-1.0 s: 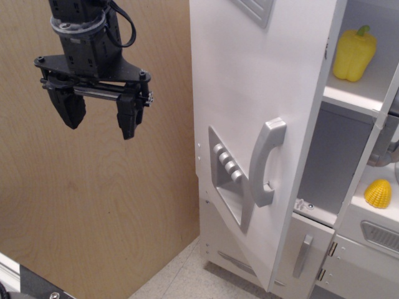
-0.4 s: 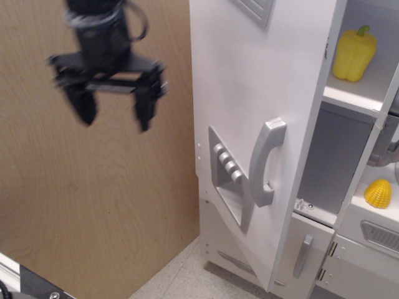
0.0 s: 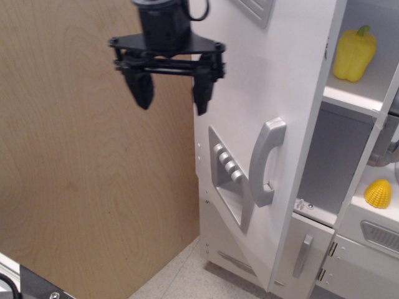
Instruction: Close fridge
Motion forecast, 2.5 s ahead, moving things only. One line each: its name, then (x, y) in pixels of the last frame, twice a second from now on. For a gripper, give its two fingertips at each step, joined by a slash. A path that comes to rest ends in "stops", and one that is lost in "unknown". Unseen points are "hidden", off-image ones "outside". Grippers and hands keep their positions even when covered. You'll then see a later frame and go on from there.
white toy fridge door: (259, 115) (266, 112) (278, 109) (289, 105) (291, 102) (291, 100)
black robot gripper: (145, 109)/(201, 115) (184, 87)/(239, 89) (212, 71)/(265, 73) (228, 62)/(280, 61) (237, 52)/(289, 50) (240, 45)/(292, 42)

